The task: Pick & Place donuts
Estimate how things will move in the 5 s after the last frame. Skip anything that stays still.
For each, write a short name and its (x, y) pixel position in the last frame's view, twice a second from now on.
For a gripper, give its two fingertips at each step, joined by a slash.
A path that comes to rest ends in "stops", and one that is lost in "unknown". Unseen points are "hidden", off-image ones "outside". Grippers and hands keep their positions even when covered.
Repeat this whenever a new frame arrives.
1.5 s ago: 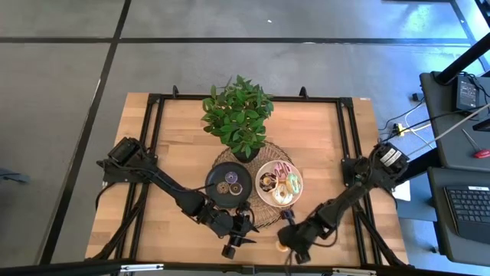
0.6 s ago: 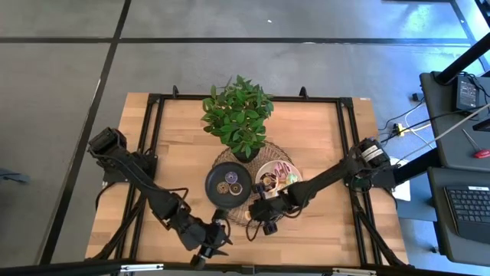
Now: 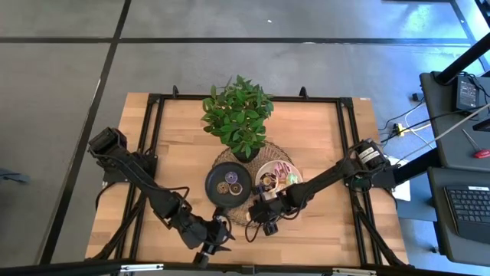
robot's left gripper: (235, 240)/(231, 249) (237, 236)/(233, 245) (246, 227)/(244, 236) (259, 220)/(257, 228) (252, 219)/(251, 225) (253, 219)/(252, 224) (251, 219)/(251, 223) (251, 218)/(251, 218) (239, 199)/(239, 199) (231, 186)/(231, 186) (231, 184)/(232, 185)
robot's right gripper: (252, 215)/(251, 211) (253, 216)/(251, 207) (274, 213)/(272, 204) (286, 203)/(287, 194) stops

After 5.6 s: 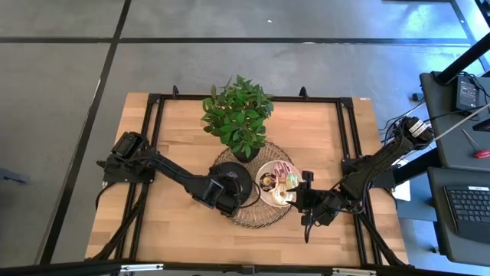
robot's left gripper: (231, 184)/(232, 186) (231, 184)/(231, 188) (232, 182)/(234, 189) (237, 191)/(238, 198) (232, 189)/(233, 197) (212, 167)/(211, 173) (200, 154)/(199, 160) (191, 148)/(191, 155) stops
robot's right gripper: (286, 201)/(287, 192) (286, 201)/(287, 192) (286, 201)/(287, 192) (287, 206)/(287, 197) (301, 205)/(300, 196) (310, 184)/(309, 176) (319, 179)/(316, 170) (319, 178)/(317, 169) (319, 177)/(317, 169) (316, 176)/(314, 167) (313, 176)/(311, 167)

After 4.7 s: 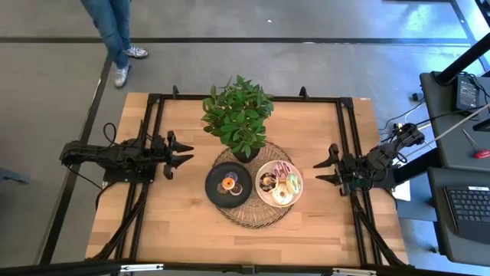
robot's right gripper: (315, 176)/(313, 168) (311, 171)/(310, 163) (308, 159)/(308, 151) (306, 153)/(307, 146) stops

